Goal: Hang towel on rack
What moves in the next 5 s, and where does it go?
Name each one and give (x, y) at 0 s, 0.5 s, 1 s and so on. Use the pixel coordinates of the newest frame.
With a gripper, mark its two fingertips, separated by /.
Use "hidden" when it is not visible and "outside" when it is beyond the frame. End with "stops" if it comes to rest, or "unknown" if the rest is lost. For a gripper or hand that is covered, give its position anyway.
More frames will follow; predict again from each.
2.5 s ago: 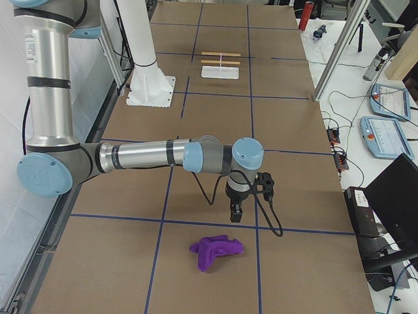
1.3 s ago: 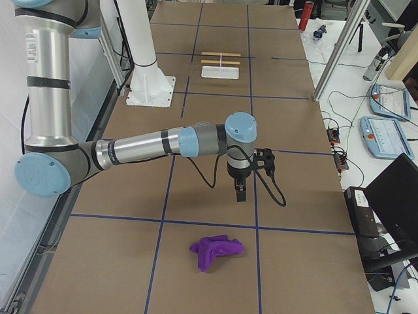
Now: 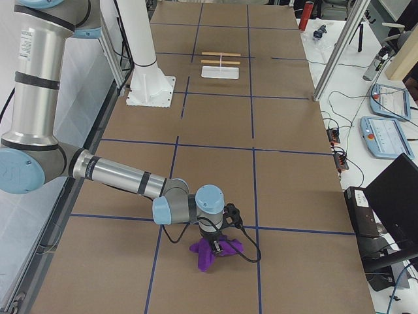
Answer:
purple towel: (214, 251) (224, 240) (238, 218) (259, 172) (260, 131) (250, 98) (238, 81) (233, 75) (228, 69) (226, 67) (224, 65)
robot's left gripper: outside outside outside outside (258, 4)/(257, 7) (250, 26)/(256, 27) (243, 44)/(252, 44) (239, 55)/(250, 54) (236, 58)/(246, 58) (234, 60)/(244, 60) (236, 62)/(240, 62)
robot's right gripper: (208, 237)/(215, 252) (223, 238)/(223, 239) (252, 205)/(252, 205) (271, 156)/(271, 156) (261, 110)/(261, 110) (251, 84)/(252, 84) (240, 67)/(240, 67) (234, 57)/(234, 57) (230, 53)/(230, 53) (225, 49)/(225, 49) (225, 48)/(225, 48)

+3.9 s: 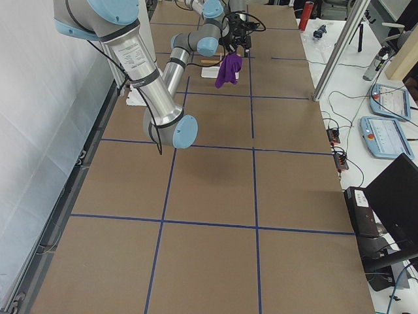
robot's left gripper: (236, 58)/(246, 57) (234, 60)/(244, 59) (235, 62)/(241, 62) (238, 62)/(238, 62) (239, 61)/(239, 61) (241, 57)/(241, 57) (237, 49)/(237, 49) (233, 43)/(233, 43) (231, 41)/(231, 41) (233, 41)/(233, 41) (235, 39)/(237, 41)
robot's right gripper: (230, 54)/(231, 54) (226, 49)/(226, 49) (225, 48)/(225, 48) (225, 49)/(225, 49) (225, 50)/(225, 50) (220, 55)/(227, 62) (227, 71)/(235, 83) (238, 97)/(248, 107) (247, 121)/(260, 132) (251, 135)/(266, 146) (252, 149)/(266, 164)

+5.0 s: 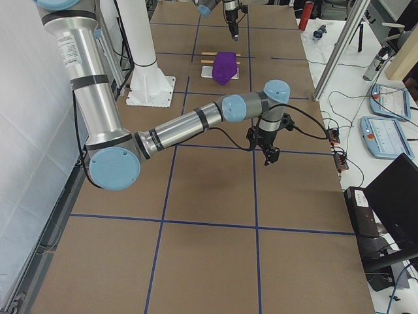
robot's left gripper: (235, 39)/(237, 41) (237, 27)/(237, 32) (242, 7)/(239, 14) (233, 0)/(231, 5) outside/(229, 3) outside stops
robot's right gripper: (252, 150)/(266, 165) (241, 186)/(249, 207) (226, 203)/(230, 226) (229, 202)/(231, 226) (230, 201)/(233, 225) (231, 201)/(233, 224) stops

